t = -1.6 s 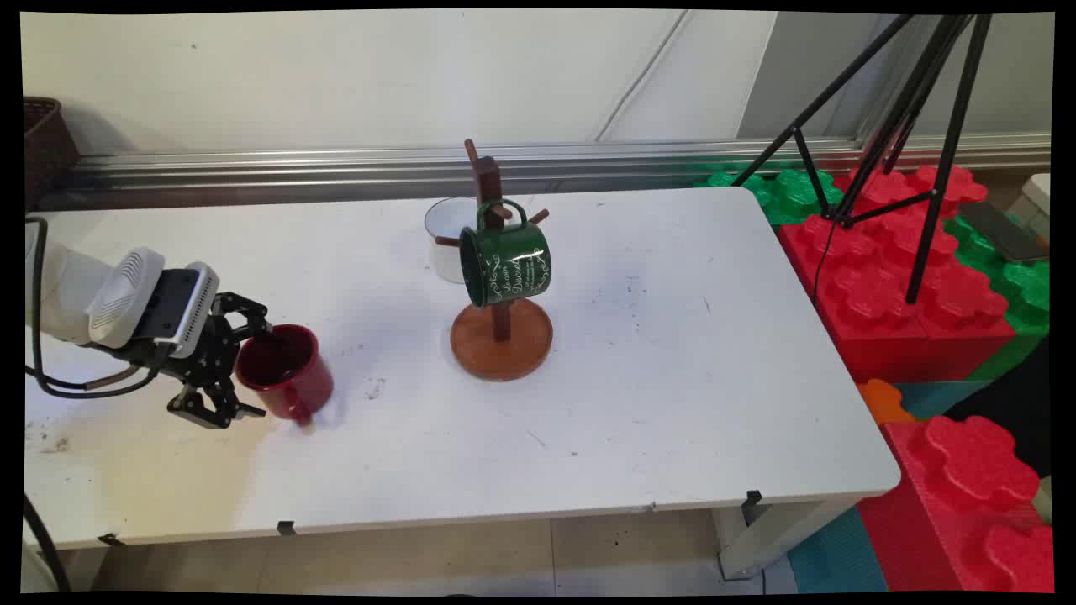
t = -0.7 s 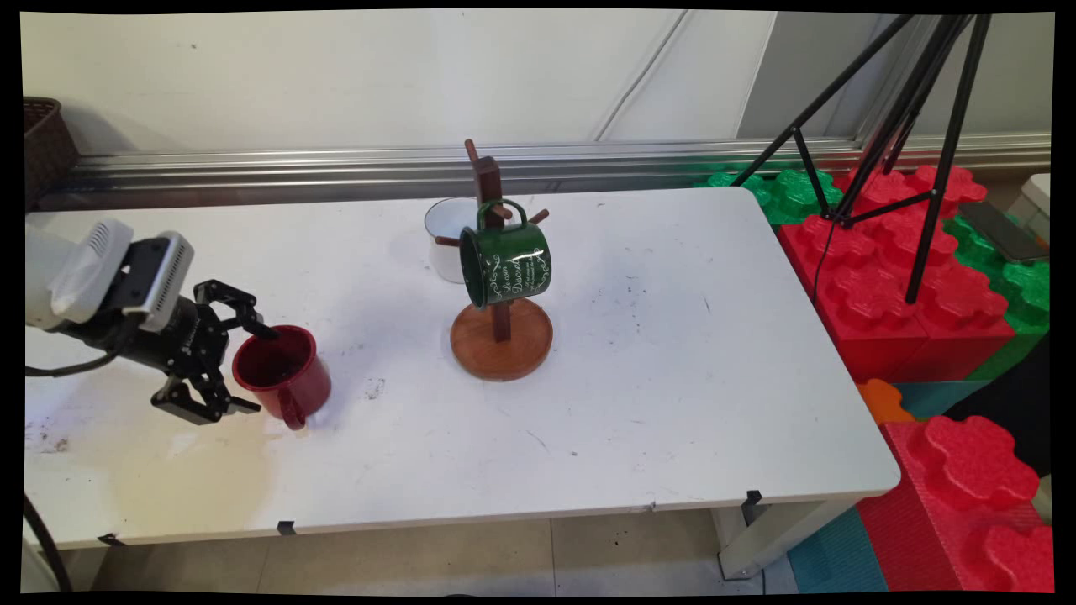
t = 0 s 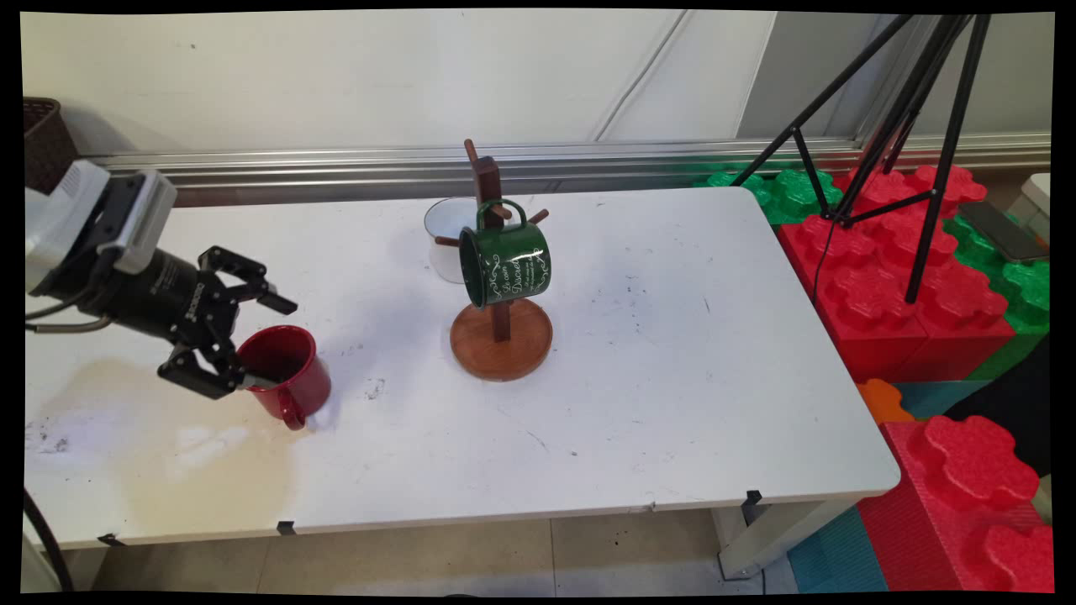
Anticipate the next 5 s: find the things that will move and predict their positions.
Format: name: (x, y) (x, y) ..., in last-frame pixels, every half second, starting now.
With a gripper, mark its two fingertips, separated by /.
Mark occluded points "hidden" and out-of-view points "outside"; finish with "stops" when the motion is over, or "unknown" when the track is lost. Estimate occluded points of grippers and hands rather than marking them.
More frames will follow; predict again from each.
black two-finger gripper: (296, 309)/(274, 385) (320, 285)/(305, 358) (344, 262)/(336, 332) (364, 248)/(360, 316) (380, 247)/(378, 311) (394, 250)/(393, 311) (404, 254)/(404, 313) (411, 256)/(412, 313) (419, 261)/(422, 316) (430, 265)/(436, 319) (444, 267)/(451, 320)

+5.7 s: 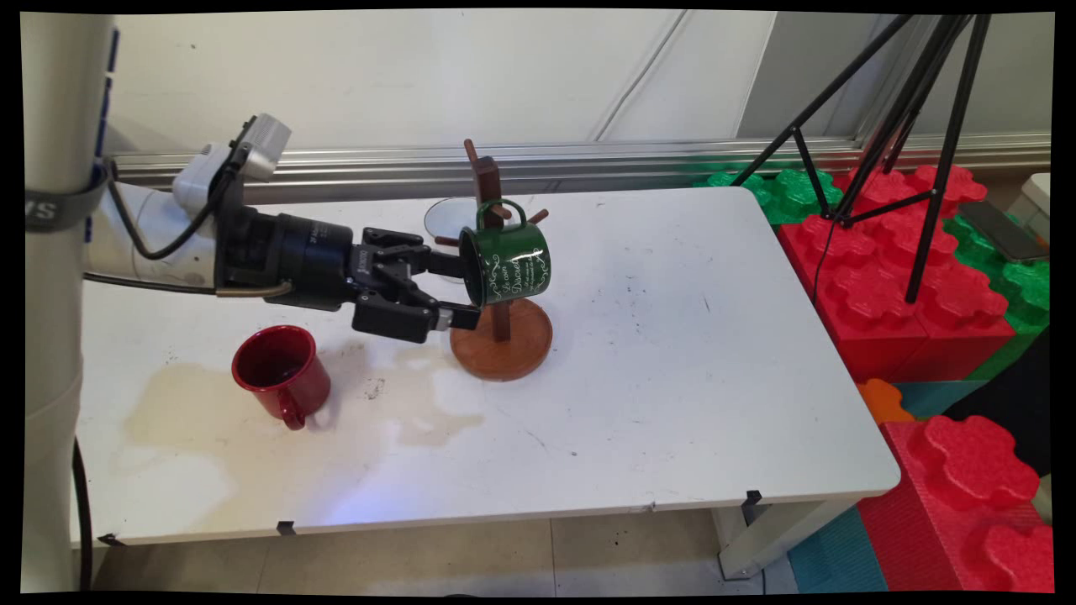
green patterned mug: (506, 261) (506, 261) (506, 261) (506, 261) (510, 264) (515, 267) (516, 267) (509, 259) (506, 259) (489, 276) (472, 293)
black two-finger gripper: (471, 269)/(479, 318) (491, 270)/(499, 319) (506, 272)/(516, 321) (517, 275)/(527, 322) (529, 286)/(536, 313) (532, 292)/(535, 304) (525, 289)/(526, 297) (519, 281)/(521, 289) (516, 281)/(518, 289) (495, 301)/(496, 310) (475, 321)/(475, 331)

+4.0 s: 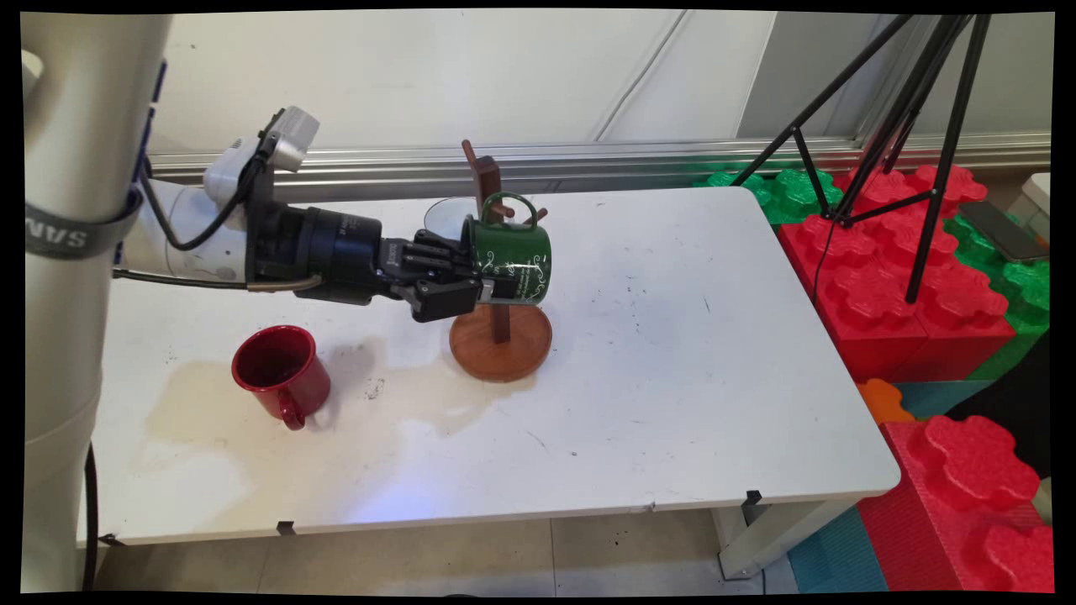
green patterned mug: (506, 259) (489, 276) (472, 293) (445, 306) (398, 309) (356, 292) (316, 275) (288, 263) (276, 260) (269, 262) (266, 267)
black two-finger gripper: (516, 281)/(518, 289) (495, 301)/(496, 310) (475, 321)/(475, 331) (444, 337)/(444, 347) (396, 341)/(394, 351) (353, 323)/(351, 333) (313, 307)/(311, 315) (285, 292)/(282, 301) (273, 287)/(270, 296) (264, 289)/(260, 297) (258, 292)/(255, 301)

